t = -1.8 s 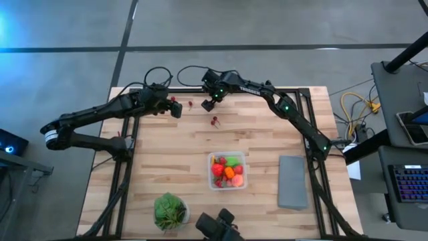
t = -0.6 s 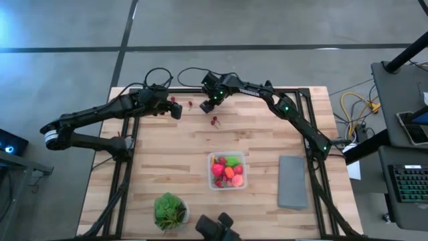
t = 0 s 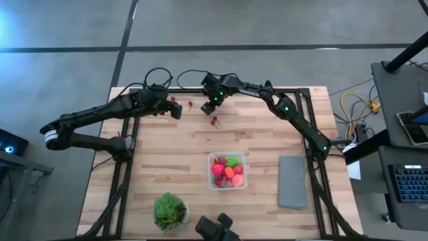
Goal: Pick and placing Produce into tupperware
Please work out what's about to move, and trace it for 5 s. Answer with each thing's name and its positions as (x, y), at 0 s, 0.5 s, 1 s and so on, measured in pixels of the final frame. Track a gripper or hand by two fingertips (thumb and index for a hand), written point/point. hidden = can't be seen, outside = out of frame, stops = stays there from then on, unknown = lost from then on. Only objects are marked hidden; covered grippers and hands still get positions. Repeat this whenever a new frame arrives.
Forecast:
human hand: outside outside outside (229, 237)/(227, 231) (225, 235)/(225, 227) (224, 234)/(224, 226) (222, 233)/(223, 225) (223, 235)/(223, 228) (221, 236)/(221, 229) (220, 237)/(218, 231) (221, 238)/(219, 232)

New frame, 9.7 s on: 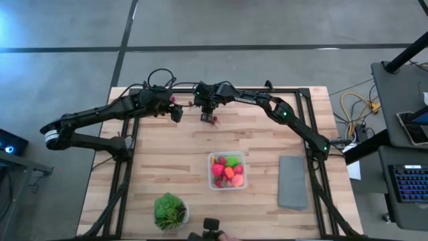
robot's left gripper: (174, 101)/(181, 106) (174, 101)/(181, 106) (174, 101)/(181, 106) (174, 101)/(181, 106) (173, 103)/(181, 108) (173, 103)/(180, 108) (174, 104)/(181, 110) (175, 105)/(181, 111) (175, 107)/(181, 112) (177, 107)/(182, 113) (177, 110)/(183, 116)
robot's right gripper: (204, 111)/(205, 108) (205, 113)/(206, 108) (208, 114)/(210, 108) (208, 113)/(209, 109) (208, 112)/(209, 108) (207, 108)/(208, 105) (209, 113)/(211, 110) (209, 121)/(211, 117) (224, 140)/(227, 136) (229, 136)/(233, 133) (233, 158)/(237, 156)

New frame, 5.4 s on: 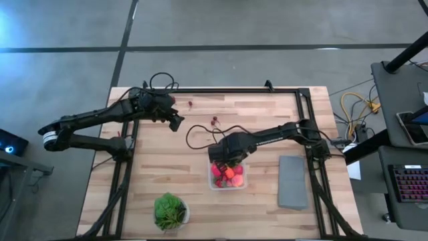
robot's left gripper: (178, 111)/(184, 117) (178, 111)/(184, 117) (179, 111)/(184, 117) (180, 112)/(186, 118) (182, 116)/(187, 121) (166, 99)/(173, 102) (164, 99)/(171, 102) (169, 99)/(177, 101) (170, 101)/(177, 102) (166, 96)/(172, 101) (163, 96)/(169, 101)
robot's right gripper: (234, 160)/(237, 158) (230, 161)/(238, 156) (226, 145)/(236, 139) (228, 130)/(237, 123) (219, 131)/(226, 124) (217, 112)/(225, 106) (227, 90)/(235, 86) (232, 86)/(239, 81) stops

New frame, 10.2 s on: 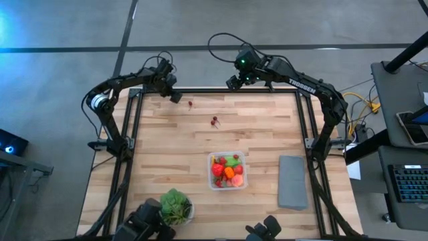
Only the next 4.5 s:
robot's left gripper: (171, 96)/(177, 100) (172, 96)/(177, 99) (172, 95)/(177, 99) (173, 98)/(177, 100) (173, 98)/(176, 100) (173, 99)/(175, 100) (173, 96)/(175, 97) (172, 95)/(173, 96) (190, 109)/(190, 111) (206, 128)/(206, 130)
robot's right gripper: (232, 82)/(239, 78) (232, 82)/(239, 78) (232, 82)/(239, 78) (232, 82)/(239, 78) (232, 82)/(240, 77) (233, 81)/(241, 76) (233, 81)/(241, 76) (233, 81)/(241, 76) (236, 85)/(244, 81) (248, 84)/(256, 79)

